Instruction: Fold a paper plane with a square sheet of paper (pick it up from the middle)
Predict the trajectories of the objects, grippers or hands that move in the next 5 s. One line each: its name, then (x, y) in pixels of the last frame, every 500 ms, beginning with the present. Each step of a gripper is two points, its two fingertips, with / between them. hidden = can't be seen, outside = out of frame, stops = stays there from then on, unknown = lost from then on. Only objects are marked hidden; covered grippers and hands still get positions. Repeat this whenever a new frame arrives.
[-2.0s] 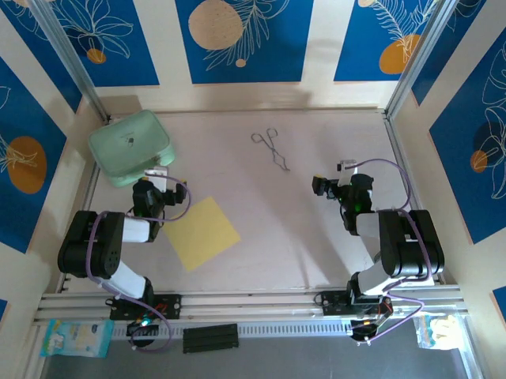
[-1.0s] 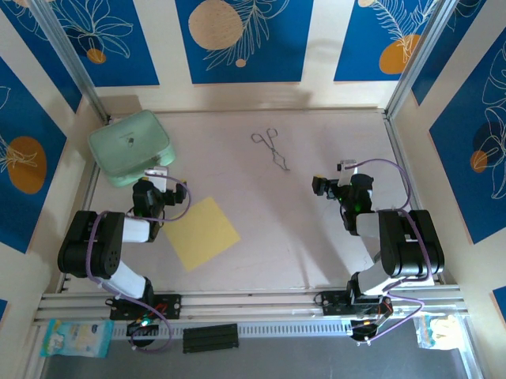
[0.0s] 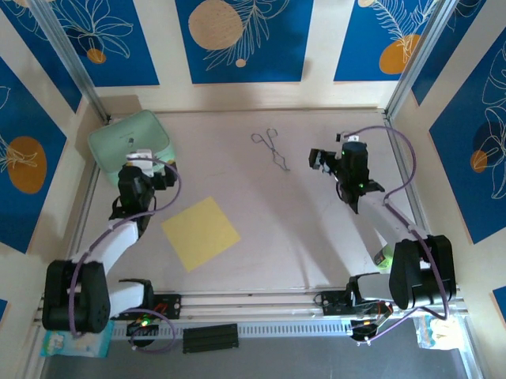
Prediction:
yellow square paper sheet: (200, 233) (200, 233) (200, 233) (209, 228) (223, 219) (234, 212) stops
robot's left gripper: (139, 163)/(168, 162) (132, 170)/(160, 163) (133, 176)/(161, 169) (133, 178)/(162, 171) (146, 183)/(172, 176) (179, 192)/(204, 185) (216, 202)/(242, 199) (221, 207)/(245, 206) (223, 208)/(245, 207) (223, 208)/(245, 207) (228, 208)/(241, 208)
robot's right gripper: (317, 152)/(345, 155) (247, 162)/(272, 162) (201, 211)/(214, 208) (203, 214)/(217, 210) (235, 196)/(249, 198) (245, 170)/(263, 177) (282, 166)/(304, 177) stops

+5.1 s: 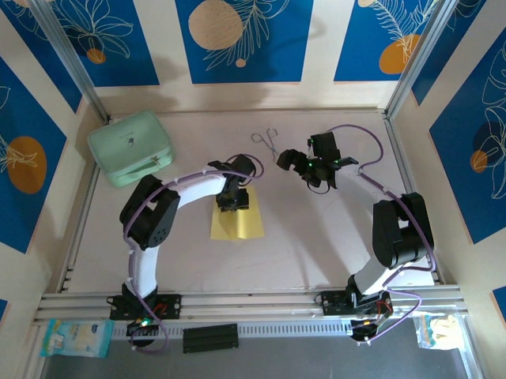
yellow square paper sheet: (236, 212) (255, 195) (247, 204) (245, 208) stops
robot's left gripper: (232, 209)/(242, 208) (247, 191)/(253, 188) (236, 202)/(242, 199) (234, 205)/(240, 203) (232, 205)/(242, 201) (225, 210)/(240, 204) (224, 211)/(235, 207) stops
robot's right gripper: (282, 163)/(304, 175) (274, 162)/(291, 172) (262, 185)/(271, 191) (250, 197)/(254, 199) (252, 204)/(255, 205) (251, 203)/(254, 204) (254, 192)/(259, 194) (260, 190)/(265, 193) (256, 192)/(260, 194) (251, 202)/(255, 204) (249, 203)/(253, 205)

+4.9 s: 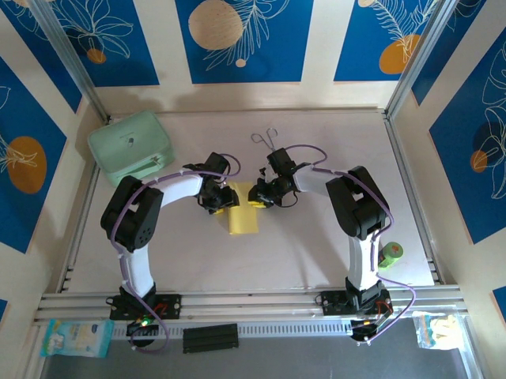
robot's left gripper: (223, 213)/(235, 209) (223, 213)/(236, 209) (223, 214)/(235, 210) (223, 214)/(235, 210) (223, 207)/(235, 203) (242, 198)/(246, 197) (238, 212)/(241, 211) (232, 214)/(235, 213) (235, 207)/(237, 206) (235, 219)/(237, 218) (236, 215)/(238, 214)

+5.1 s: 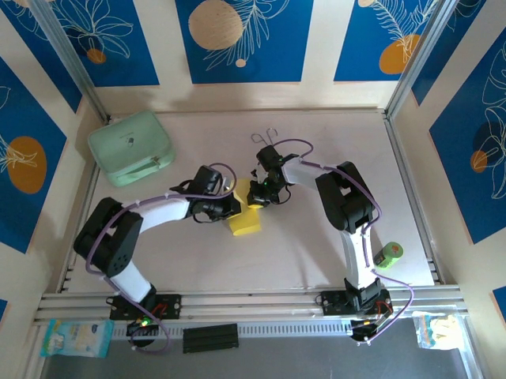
robot's left gripper: (240, 213)/(241, 212) (237, 225)/(238, 225) (230, 234)/(230, 234) (240, 225)/(240, 225) (231, 237)/(232, 237) (238, 202)/(238, 202) (235, 207)/(236, 207) (224, 205)/(225, 204) (235, 201)/(236, 201) (218, 197)/(219, 197) (235, 187)/(236, 186)

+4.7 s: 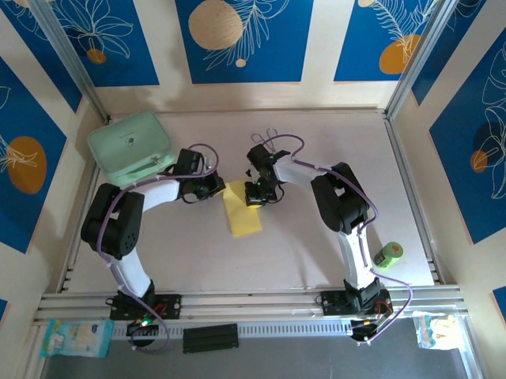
robot's left gripper: (225, 188)/(225, 188) (232, 191)/(232, 191) (220, 190)/(220, 189) (222, 181)/(223, 181) (224, 189)/(224, 189) (219, 183)/(219, 183) (231, 196)/(231, 196) stops
robot's right gripper: (254, 208)/(255, 208) (254, 208)/(255, 208) (254, 209)/(255, 208) (254, 208)/(255, 208) (254, 209)/(255, 208) (254, 208)/(255, 208) (253, 208)/(255, 208) (249, 205)/(255, 204) (236, 206)/(236, 206) (234, 217)/(235, 217) (240, 228)/(240, 228)

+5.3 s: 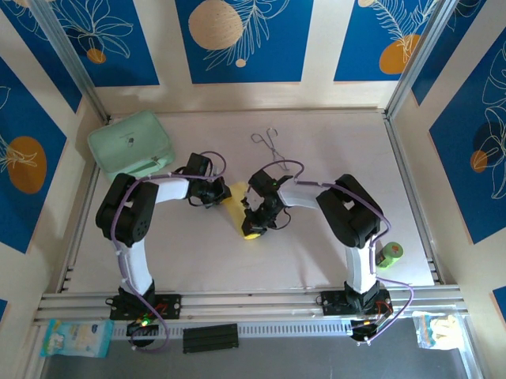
robot's left gripper: (230, 198)/(230, 197) (234, 184)/(236, 183) (237, 200)/(243, 196) (235, 205)/(241, 202) (235, 205)/(242, 202) (232, 199)/(238, 196) (232, 201)/(237, 198) (234, 199)/(240, 196) (228, 196)/(234, 193) stops
robot's right gripper: (246, 236)/(247, 236) (262, 200)/(266, 202) (262, 204)/(269, 208) (261, 206)/(268, 210) (259, 215)/(268, 218) (260, 215)/(268, 219) (260, 217)/(268, 220) (260, 219)/(268, 222) (260, 218)/(269, 221) (261, 218)/(269, 221) (260, 216)/(266, 218)

